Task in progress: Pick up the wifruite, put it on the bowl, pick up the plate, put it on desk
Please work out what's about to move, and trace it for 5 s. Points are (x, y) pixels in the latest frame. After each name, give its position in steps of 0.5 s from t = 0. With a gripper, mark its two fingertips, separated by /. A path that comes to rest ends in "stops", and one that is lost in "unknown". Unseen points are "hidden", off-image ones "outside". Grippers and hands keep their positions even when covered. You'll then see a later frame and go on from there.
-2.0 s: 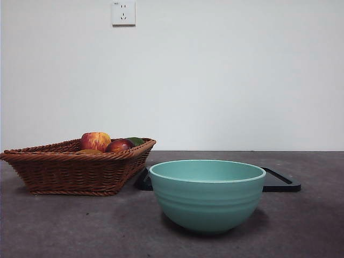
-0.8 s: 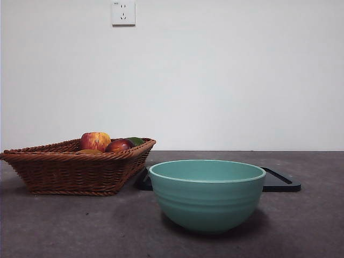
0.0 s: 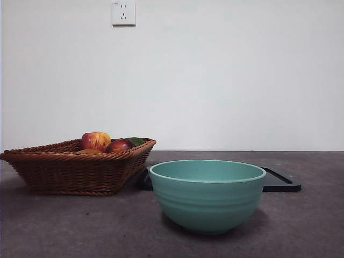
brown kiwifruit: (89, 161) (89, 161) (89, 161) (89, 161) (87, 161) (104, 151) (181, 120) (200, 176) (208, 193) stops
left gripper: outside outside (30, 44)/(66, 20) (63, 112)/(99, 106) (74, 150)/(102, 148) (95, 150)/(125, 149) (171, 115)/(213, 119) (191, 171)/(229, 177) (198, 165)/(243, 169) (147, 68)/(185, 48) (80, 56)/(110, 17)

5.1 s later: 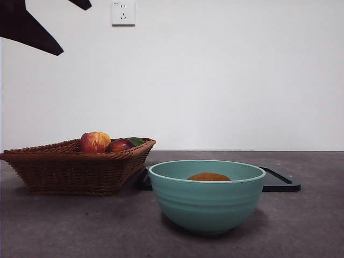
brown kiwifruit: (209, 194) (209, 194) (209, 194) (209, 194) hidden hidden (210, 149) (207, 163) hidden hidden hidden
teal bowl: (207, 195) (207, 195) (207, 195) (207, 195) (210, 176) (215, 141) (208, 149) (204, 162) stops
right gripper: outside (261, 103)/(300, 123) (249, 141)/(280, 152) (241, 176)/(255, 178) (243, 160)/(249, 161) (245, 128)/(250, 129) (232, 138)/(237, 140) (229, 150)/(235, 151) (233, 115)/(248, 117) (261, 2)/(276, 11) (307, 22)/(322, 41)

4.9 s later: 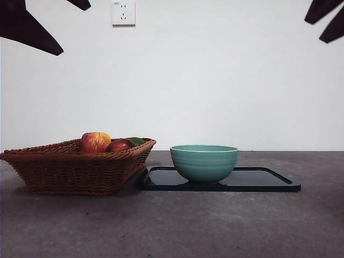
brown kiwifruit: hidden hidden hidden hidden hidden hidden hidden hidden (191, 128) (100, 7) (75, 72)
left gripper: (61, 53)/(88, 8) (61, 53)/(88, 8) (61, 53)/(88, 8) (66, 51)/(94, 8) (109, 52)/(138, 22) (177, 101)/(203, 90) (193, 148)/(218, 148) (196, 157)/(218, 156) (197, 142)/(218, 144) outside (59, 68)/(91, 69)

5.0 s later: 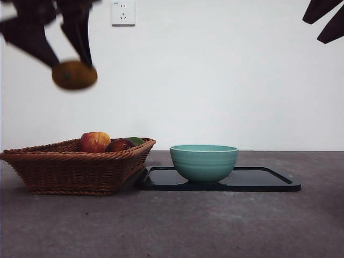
brown kiwifruit: (74, 75) (84, 148) (85, 158) stops
teal bowl: (204, 163) (204, 163) (204, 163) (204, 163) (204, 163) (204, 163) (204, 163) (205, 163) (207, 129) (213, 102) (220, 146)
left gripper: (59, 68)/(91, 69) (71, 144)/(100, 146) (70, 132)/(101, 125) (66, 45)/(92, 11) (55, 33)/(81, 0) (59, 31)/(83, 0) (58, 31)/(83, 0) (57, 32)/(82, 0) stops
right gripper: (305, 22)/(320, 41) (305, 22)/(320, 41) (305, 22)/(320, 41) (303, 21)/(319, 41) (297, 18)/(313, 37) (246, 11)/(275, 29) (226, 113)/(253, 122) (222, 148)/(240, 154) (233, 120)/(237, 121) (240, 91)/(246, 94) (248, 134)/(255, 136)

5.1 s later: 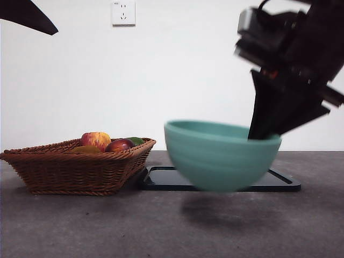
teal bowl: (221, 155) (213, 190) (212, 195) stops
left gripper: (55, 33)/(81, 0) (55, 33)/(81, 0) (54, 33)/(80, 0) (52, 35)/(77, 0) (55, 24)/(68, 6) (58, 16)/(63, 10) outside outside outside outside outside
right gripper: (249, 142)/(257, 145) (240, 174)/(248, 176) (247, 117)/(263, 124) (267, 47)/(285, 66) (281, 25)/(290, 39) (279, 27)/(284, 33) stops

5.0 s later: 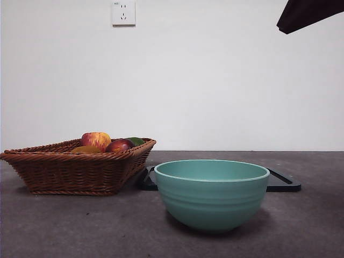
right gripper: (278, 26)/(283, 32) (278, 26)/(283, 32) (278, 26)/(283, 32) (293, 16)/(298, 22) (317, 3)/(321, 9) outside outside outside outside outside outside

